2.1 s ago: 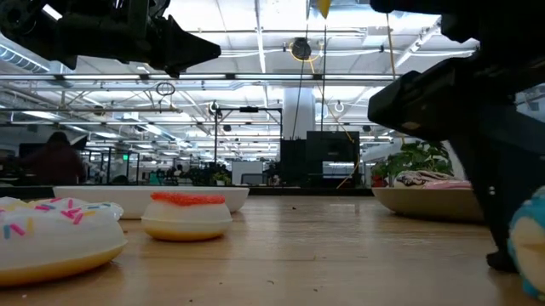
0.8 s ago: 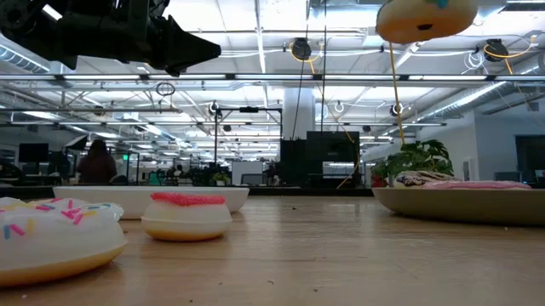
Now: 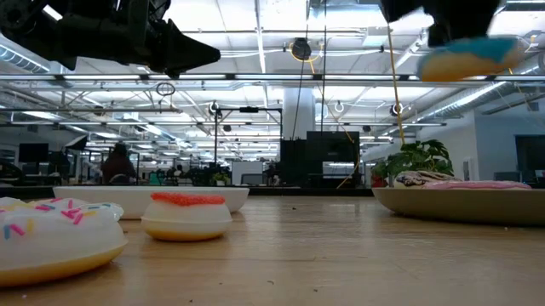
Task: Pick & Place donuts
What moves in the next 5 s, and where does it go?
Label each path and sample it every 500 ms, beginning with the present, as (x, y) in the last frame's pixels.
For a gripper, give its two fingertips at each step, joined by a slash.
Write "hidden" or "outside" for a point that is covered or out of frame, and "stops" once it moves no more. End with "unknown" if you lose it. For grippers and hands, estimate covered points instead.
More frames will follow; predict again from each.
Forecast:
large blue frosted donut: (471, 59) (499, 126) (519, 181) (518, 185) (525, 186) (529, 187) (532, 187) stops
robot's left gripper: (223, 54)/(223, 53) (223, 54)/(223, 53) (223, 54)/(223, 52) (223, 54)/(223, 53) (223, 54)/(223, 52) (223, 53)/(223, 52) (223, 54)/(223, 53) (224, 53)/(224, 51) (224, 65)/(224, 64) (220, 77)/(220, 75) (218, 50)/(217, 48)
robot's right gripper: (466, 87)/(465, 88) (542, 173)/(541, 173) (531, 196)/(531, 196) (529, 198)/(527, 197) (543, 196)/(527, 194) (542, 172)/(521, 171) (417, 5)/(407, 19) (438, 22)/(438, 22) (438, 54)/(438, 54) (452, 26)/(452, 26) (454, 23)/(454, 23)

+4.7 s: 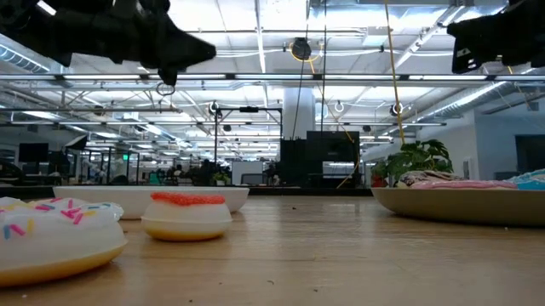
robot's left gripper: (218, 52)/(218, 50) (218, 61)/(218, 59) (209, 85)/(209, 83) (184, 24)/(184, 24) outside (47, 64)/(41, 62) outside outside outside outside outside
robot's right gripper: (455, 27)/(455, 27) (450, 46)/(450, 46) (451, 17)/(451, 18) (452, 19)/(451, 19) (452, 14)/(452, 14) (447, 21)/(447, 21) stops

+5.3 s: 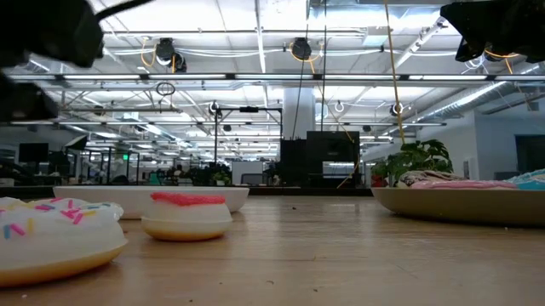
small blue-topped donut: hidden (129, 45) (167, 116) (175, 179) (175, 192) stops
robot's left gripper: outside (119, 62)/(114, 46) (181, 124)/(185, 120) (181, 196)/(183, 198) (178, 192)/(181, 198) (177, 137)/(182, 129) (116, 84)/(95, 62) (107, 38)/outside (73, 178)/outside (41, 197)/outside (24, 230)/outside

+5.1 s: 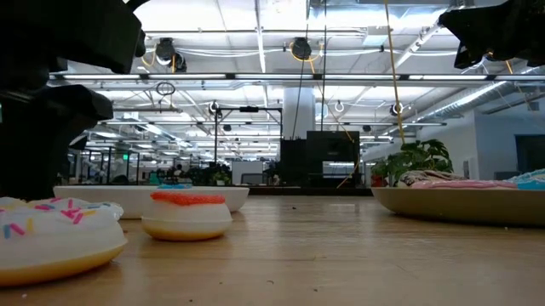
small chocolate-topped donut: hidden hidden hidden (54, 201) (122, 108) (166, 106) (194, 155) (201, 179) hidden hidden hidden
robot's left gripper: (25, 230)/outside (50, 228)/outside (46, 231)/outside (54, 233)/(17, 242) (106, 127)/(88, 124) (176, 122)/(170, 123) (191, 179)/(188, 182) (204, 190)/(191, 196) (212, 185)/(194, 195) (241, 129)/(233, 123) (200, 114)/(160, 83)

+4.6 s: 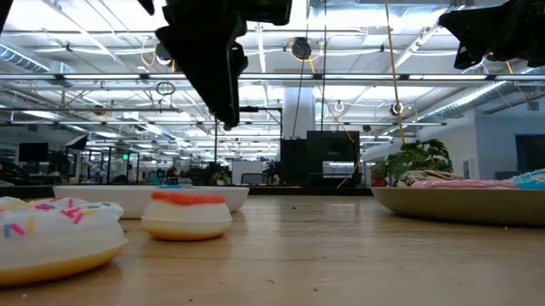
white donut with sprinkles: (44, 241) (44, 241) (44, 241) (41, 238) (36, 235) (45, 202) (54, 170) (66, 147) (86, 163) (107, 179) (119, 190)
robot's left gripper: (237, 127)/(227, 122) (196, 106)/(156, 73) (140, 162)/(43, 136) (117, 212)/outside (102, 254)/outside (103, 253)/outside (62, 261)/outside (113, 129)/(77, 118) (128, 110)/(112, 108) (117, 191)/(102, 197) (132, 194)/(117, 201)

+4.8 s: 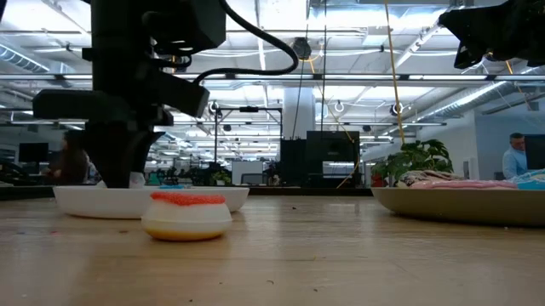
small red-topped donut: (186, 217) (186, 217) (186, 217) (186, 217) (186, 217) (186, 217) (186, 217) (186, 217) (186, 217) (186, 217) (188, 199)
robot's left gripper: (129, 195)/(117, 200) (129, 189)/(103, 203) (160, 162)/(133, 170) (215, 87)/(199, 71) (215, 23)/(206, 1) outside (277, 1)/outside (241, 109)/(214, 83) (245, 202)/(196, 215) (229, 224)/(175, 247) (223, 228)/(180, 245)

